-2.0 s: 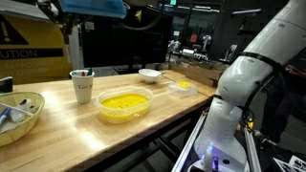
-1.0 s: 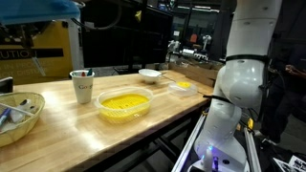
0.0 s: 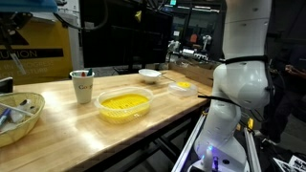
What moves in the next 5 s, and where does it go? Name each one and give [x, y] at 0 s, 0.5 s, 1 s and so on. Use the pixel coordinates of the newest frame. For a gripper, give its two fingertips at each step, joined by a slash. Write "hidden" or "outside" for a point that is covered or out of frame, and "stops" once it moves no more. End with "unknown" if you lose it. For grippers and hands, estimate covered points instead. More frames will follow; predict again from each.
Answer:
grey marker with black cap: [16, 60] [12, 57] [26, 66] [31, 77] [35, 85] [60, 106] [76, 116] stops
gripper: [8, 39]/[2, 40] outside [21, 49]/[17, 50] [21, 63]/[16, 65] [24, 68]/[19, 70] [39, 73]/[30, 77] [51, 65]/[28, 77] [63, 59]/[35, 65] [81, 58]/[57, 61] [98, 66]/[79, 69] [108, 57]/[90, 58]

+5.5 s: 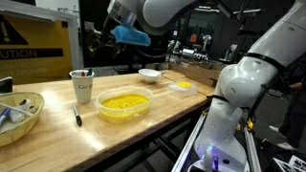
gripper: [111, 57]/[92, 56] [114, 62]/[96, 60] [115, 67]/[98, 64] [119, 71]/[103, 66] [131, 75]/[118, 74] [125, 65]/[111, 67] [115, 61]/[100, 63] [112, 61]/[97, 63] stops

